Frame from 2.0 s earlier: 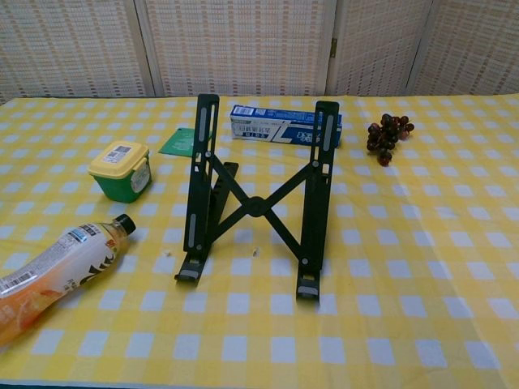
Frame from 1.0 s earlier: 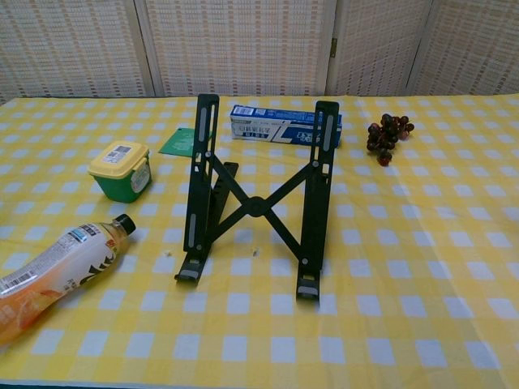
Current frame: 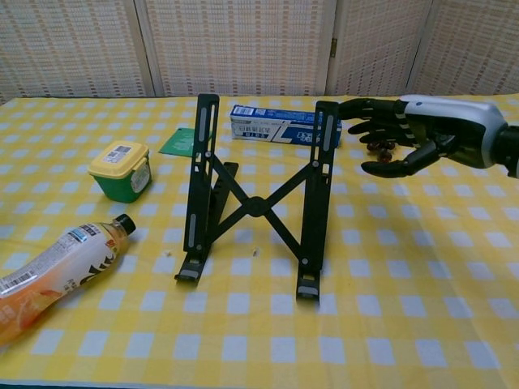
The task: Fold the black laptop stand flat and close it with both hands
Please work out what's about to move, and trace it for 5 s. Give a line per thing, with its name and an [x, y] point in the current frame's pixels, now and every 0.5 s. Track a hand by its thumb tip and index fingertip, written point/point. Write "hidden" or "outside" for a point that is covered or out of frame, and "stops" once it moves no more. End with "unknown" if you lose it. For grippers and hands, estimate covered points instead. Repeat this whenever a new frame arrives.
black laptop stand: [257, 199] [242, 187] [240, 202] [239, 211] [239, 211] [239, 210] [239, 210] [239, 213] [237, 218] [237, 224] [237, 224]
left robot hand: outside outside [53, 252]/[110, 155] [100, 265]/[147, 170] [148, 263]/[177, 185] [174, 251]/[196, 187] [173, 250]/[194, 187] [166, 253]/[188, 190] [164, 256]/[187, 192] [167, 259]/[191, 195] [170, 259]/[196, 195]
right robot hand: [362, 166]/[333, 110] [316, 130]/[295, 82] [366, 167]/[303, 92] [400, 195]/[315, 103] [404, 195]/[322, 103] [381, 193]/[310, 110] [340, 207]/[284, 140] [325, 209]/[279, 168] [323, 217]/[282, 188] [325, 227]/[284, 194] [343, 213]/[285, 141]

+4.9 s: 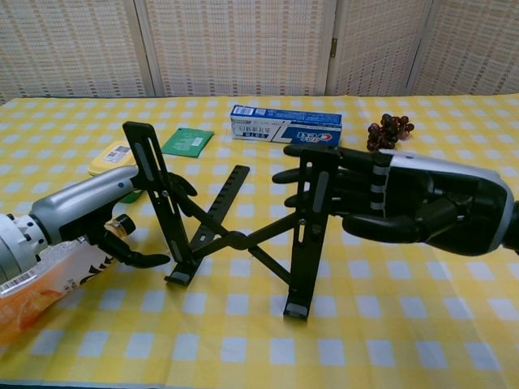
black laptop stand: [237, 224] [237, 224] [237, 224] [237, 224] [238, 227] [244, 230] [245, 231] [251, 220] [258, 231] [260, 238] [260, 238]
left robot hand: [170, 259]/[196, 194] [170, 259]/[194, 198] [174, 251]/[196, 203] [174, 246]/[195, 207] [176, 249]/[197, 212] [178, 254]/[200, 216] [156, 243]/[187, 184] [121, 221]/[159, 153] [116, 197]/[157, 127] [146, 185]/[193, 124] [178, 188]/[234, 126]
right robot hand: [343, 223]/[284, 151] [346, 151]/[289, 79] [350, 152]/[295, 82] [352, 155]/[298, 85] [354, 164]/[299, 96] [360, 179]/[302, 103] [342, 206]/[288, 124] [315, 172]/[289, 103] [366, 106]/[363, 47] [394, 93]/[376, 10] [375, 169]/[365, 156]

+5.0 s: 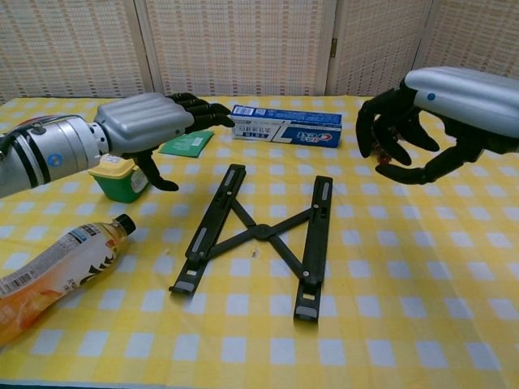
left robot hand: [178, 188]/[234, 126] [193, 199]/[245, 141] [204, 207]/[252, 150] [207, 210]/[254, 152] [208, 211]/[255, 153] [211, 214]/[259, 156] [220, 221]/[269, 160] [227, 221]/[276, 157] [205, 194]/[249, 124] [172, 180]/[211, 106] [155, 173]/[192, 99]
right robot hand: [375, 169]/[365, 156] [364, 209]/[355, 196] [364, 231]/[357, 218] [358, 243]/[351, 232] [343, 248]/[336, 237] [329, 249]/[320, 235] [312, 249]/[305, 233] [300, 245]/[293, 228] [305, 240]/[296, 223] [304, 254]/[246, 234] [299, 261]/[222, 241]

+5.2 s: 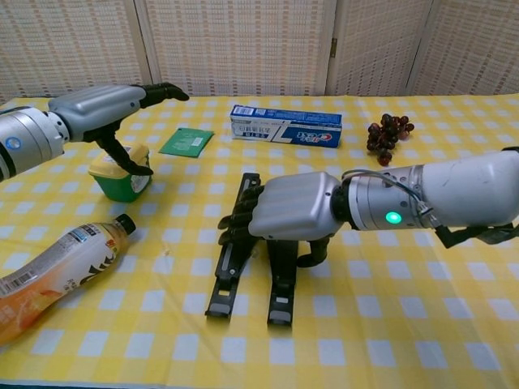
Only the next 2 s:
left robot hand: [152, 173]/[189, 99] [149, 173]/[184, 99] [146, 172]/[180, 97] [139, 167]/[171, 91] [109, 155]/[137, 74]
right robot hand: [296, 262]/[219, 243] [285, 263]/[208, 242] [274, 258]/[213, 242] [283, 243]/[237, 225] [319, 200]/[254, 148]

